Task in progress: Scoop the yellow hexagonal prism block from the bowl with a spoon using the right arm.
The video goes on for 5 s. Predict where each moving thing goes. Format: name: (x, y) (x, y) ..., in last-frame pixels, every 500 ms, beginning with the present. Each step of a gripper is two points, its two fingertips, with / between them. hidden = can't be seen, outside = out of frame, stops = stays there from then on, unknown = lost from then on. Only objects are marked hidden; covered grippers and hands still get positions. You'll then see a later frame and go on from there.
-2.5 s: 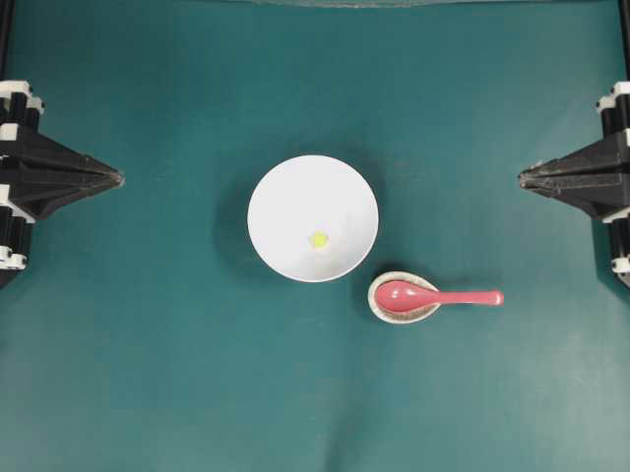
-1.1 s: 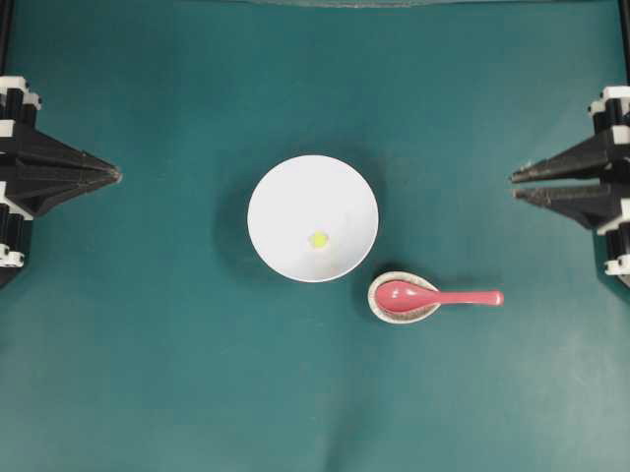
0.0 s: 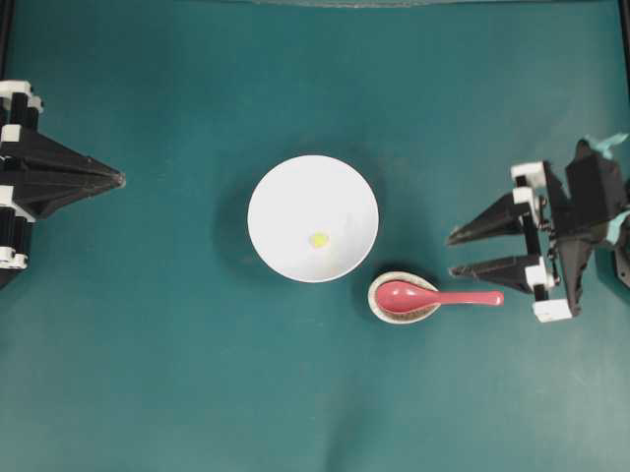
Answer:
right gripper: (448, 240)/(451, 271) (460, 275)/(464, 300) (459, 282)/(462, 306) (454, 284)/(456, 306) (449, 285)/(451, 307) stops

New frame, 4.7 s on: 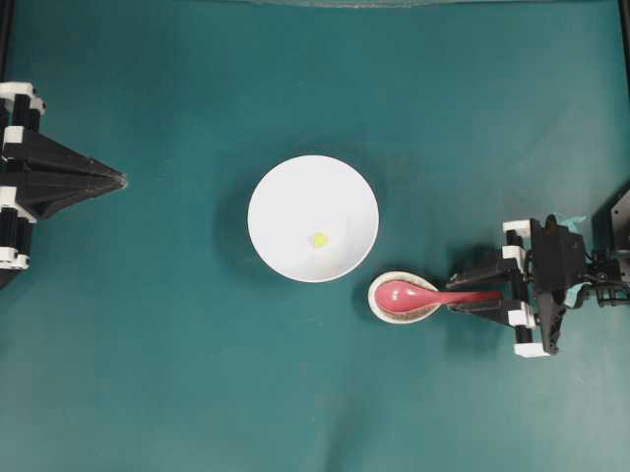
red spoon: (433, 297) (431, 297) (427, 296) (403, 267) (385, 244) (373, 230) (360, 215) (365, 206) (356, 215) (354, 226) (349, 231)
right gripper: (446, 285)/(448, 307) (445, 286)/(445, 306) (443, 285)/(443, 303) (425, 252)/(425, 273) (408, 229)/(409, 249) (394, 217)/(396, 232) (380, 206)/(382, 216) (378, 197)/(381, 207) (367, 205)/(371, 215) (365, 216)/(369, 226) (358, 222)/(362, 231)

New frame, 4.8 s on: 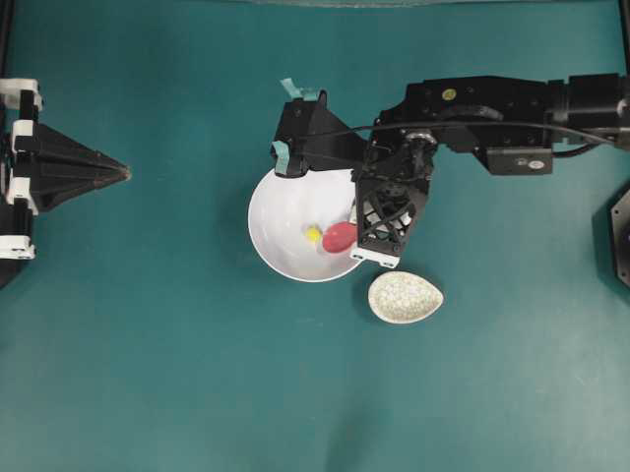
red spoon: (352, 232) (343, 230) (332, 226) (315, 216) (319, 207) (329, 206) (341, 209) (352, 212) (344, 213) (335, 214) (323, 210)
yellow hexagonal block: (313, 234) (308, 229) (300, 219) hidden hidden hidden hidden (300, 216) (300, 216) (300, 216) (288, 213)
right gripper: (362, 222)/(366, 232) (352, 221)/(356, 230) (342, 216)/(345, 226) (327, 206)/(330, 216) (331, 198)/(335, 207) (341, 197)/(345, 207) (351, 200)/(354, 210) (360, 204)/(363, 213) (352, 205)/(355, 214) (343, 205)/(346, 215) (333, 203)/(335, 212)

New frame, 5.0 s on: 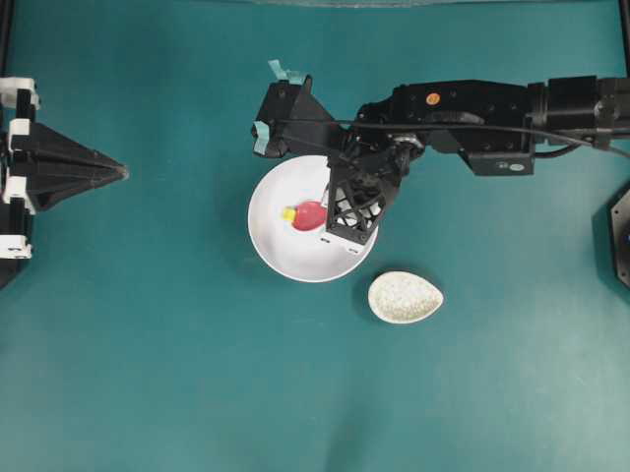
red spoon: (324, 210) (311, 208) (309, 208) (311, 209) (315, 209) (316, 207) (321, 207) (329, 212) (337, 210) (340, 197) (346, 193)
yellow hexagonal block: (288, 213) (273, 210) (266, 210) (266, 209) (270, 208) (277, 205) (280, 205) (289, 209) (296, 207) (296, 192) (302, 188)
white bowl: (313, 218) (310, 216) (300, 211) (302, 212) (306, 214) (312, 217) stops
right gripper: (334, 203)/(336, 212) (322, 202)/(324, 211) (320, 202)/(321, 212) (323, 204)/(324, 213) (326, 204)/(326, 214) (328, 202)/(327, 212) (332, 202)/(331, 213) (342, 206)/(340, 219) (352, 204)/(349, 218) (360, 189)/(357, 204) (367, 183)/(363, 200)

